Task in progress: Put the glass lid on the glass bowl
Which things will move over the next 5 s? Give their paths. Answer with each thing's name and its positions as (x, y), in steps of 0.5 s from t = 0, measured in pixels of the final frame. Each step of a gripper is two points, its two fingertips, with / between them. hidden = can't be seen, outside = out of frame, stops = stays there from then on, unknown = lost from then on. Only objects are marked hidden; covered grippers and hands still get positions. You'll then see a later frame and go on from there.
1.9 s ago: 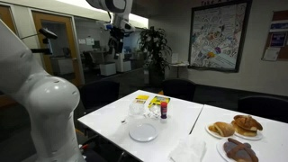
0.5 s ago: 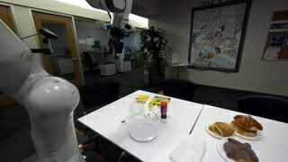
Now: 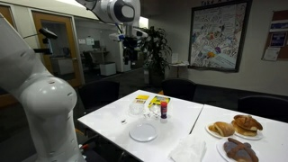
gripper: (133, 68)/(127, 65) (152, 84)/(146, 80) (157, 89)/(151, 84) (158, 89)/(153, 84) (158, 96)/(156, 90) (159, 99)/(159, 93) (156, 99)/(157, 94) (157, 102)/(157, 96) (158, 104)/(158, 99) (156, 105)/(156, 99) (155, 106)/(154, 100)

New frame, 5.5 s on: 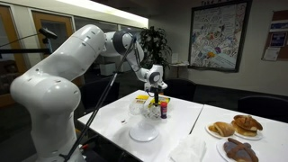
glass lid: (155, 110) (155, 110) (155, 109) (154, 107) (152, 100) (145, 94) (136, 96) (137, 101) (137, 103) (137, 105) (136, 106)
gripper: (157, 106)/(156, 101) (156, 106)/(156, 104) (157, 104)/(157, 103) (156, 102)/(156, 101) (154, 95)/(153, 95) (146, 90)/(146, 90) (137, 92)/(137, 91) (137, 96)/(137, 95) (137, 98)/(137, 97) (137, 100)/(137, 99) (135, 101)/(135, 100)

